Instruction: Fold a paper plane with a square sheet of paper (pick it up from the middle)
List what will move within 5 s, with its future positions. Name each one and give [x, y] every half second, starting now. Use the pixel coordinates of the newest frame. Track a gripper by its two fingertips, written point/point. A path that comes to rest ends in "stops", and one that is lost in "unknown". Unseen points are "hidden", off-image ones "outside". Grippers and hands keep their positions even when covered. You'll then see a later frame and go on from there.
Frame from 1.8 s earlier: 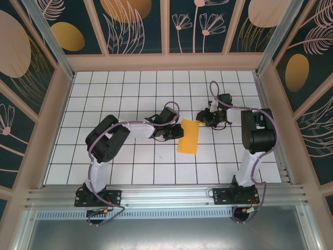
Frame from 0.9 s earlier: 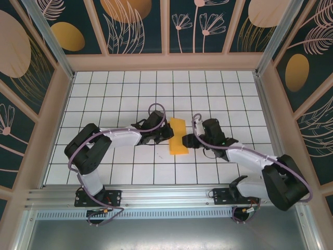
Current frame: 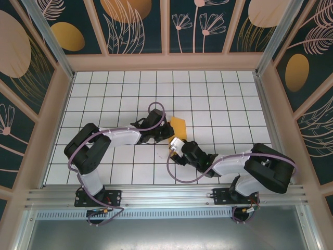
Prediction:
robot's left gripper: [172, 133]/[173, 133] [173, 133]/[174, 132] [171, 132]/[175, 131] [155, 123]/[167, 118] [157, 127]/[166, 124] [170, 118]/[176, 116] [173, 126]/[178, 124] [171, 128]/[176, 127] [171, 128]/[176, 127] [167, 121]/[172, 120] [169, 140]/[169, 140]
robot's right gripper: [172, 153]/[179, 144] [173, 147]/[176, 143] [173, 144]/[174, 144] [170, 141]/[170, 141] [174, 141]/[175, 141] [173, 143]/[173, 143] [173, 142]/[174, 142] [177, 143]/[177, 143] [178, 142]/[178, 142] [176, 139]/[177, 139] [176, 138]/[176, 138]

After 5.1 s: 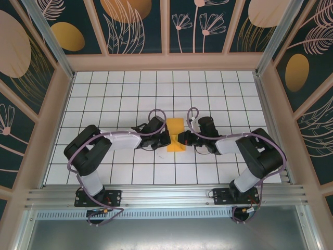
orange sheet of paper: [176, 135] [176, 135] [177, 134] [178, 134] [178, 134] [178, 133] [179, 132] [180, 133] [182, 134] stops
robot's right gripper: [176, 138]/[176, 138] [178, 139]/[178, 139] [180, 136]/[180, 136] [179, 136]/[179, 136] [178, 135]/[178, 135] [176, 136]/[176, 136] [177, 136]/[177, 136] [179, 136]/[179, 136] [181, 137]/[182, 137] [183, 138]/[183, 138] [184, 138]/[185, 139]

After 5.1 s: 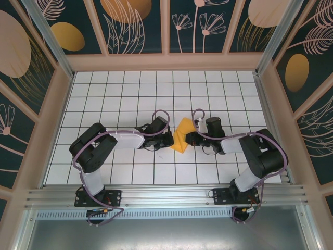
robot's left gripper: [171, 143]/[172, 142] [171, 143]/[172, 142] [172, 143]/[173, 142] [172, 143]/[173, 142] [174, 136]/[176, 136] [179, 130]/[181, 130] [179, 133]/[180, 133] [178, 134]/[180, 133] [178, 134]/[180, 133] [178, 135]/[181, 134] [176, 141]/[176, 141]

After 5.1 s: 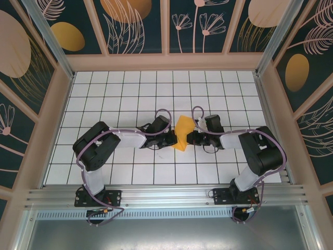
robot's left gripper: [176, 141]/[176, 141] [175, 142]/[176, 142] [177, 138]/[178, 138] [182, 129]/[183, 129] [179, 134]/[180, 134] [178, 130]/[180, 130] [177, 132]/[178, 132] [176, 131]/[177, 131] [176, 132]/[177, 131] [178, 128]/[179, 127] [179, 137]/[180, 137]

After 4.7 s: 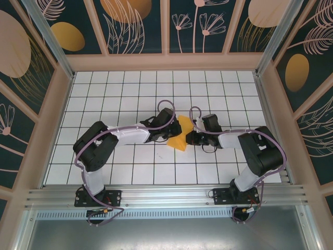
robot's left gripper: [179, 130]/[180, 130] [179, 137]/[180, 136] [181, 138]/[182, 137] [181, 142]/[182, 142] [181, 142]/[182, 142] [183, 146]/[183, 145] [184, 146]/[185, 146] [185, 148]/[186, 148] [183, 146]/[184, 145] [172, 128]/[173, 127] [179, 131]/[180, 131]
robot's right gripper: [185, 139]/[186, 139] [185, 139]/[186, 139] [185, 139]/[186, 139] [185, 139]/[185, 139] [185, 139]/[185, 139] [184, 139]/[185, 139] [184, 139]/[185, 139] [184, 138]/[184, 138] [183, 138]/[185, 138] [185, 131]/[190, 131] [183, 137]/[185, 137]

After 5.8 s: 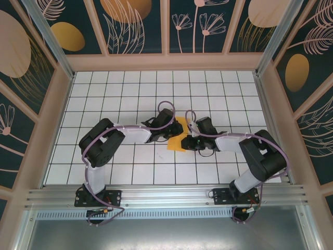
robot's left gripper: [180, 130]/[182, 129] [178, 135]/[179, 134] [178, 137]/[179, 137] [178, 137]/[178, 137] [178, 137]/[178, 137] [178, 137]/[178, 137] [178, 137]/[179, 137] [178, 137]/[179, 136] [178, 137]/[179, 136] [178, 136]/[179, 136] [182, 141]/[182, 141]

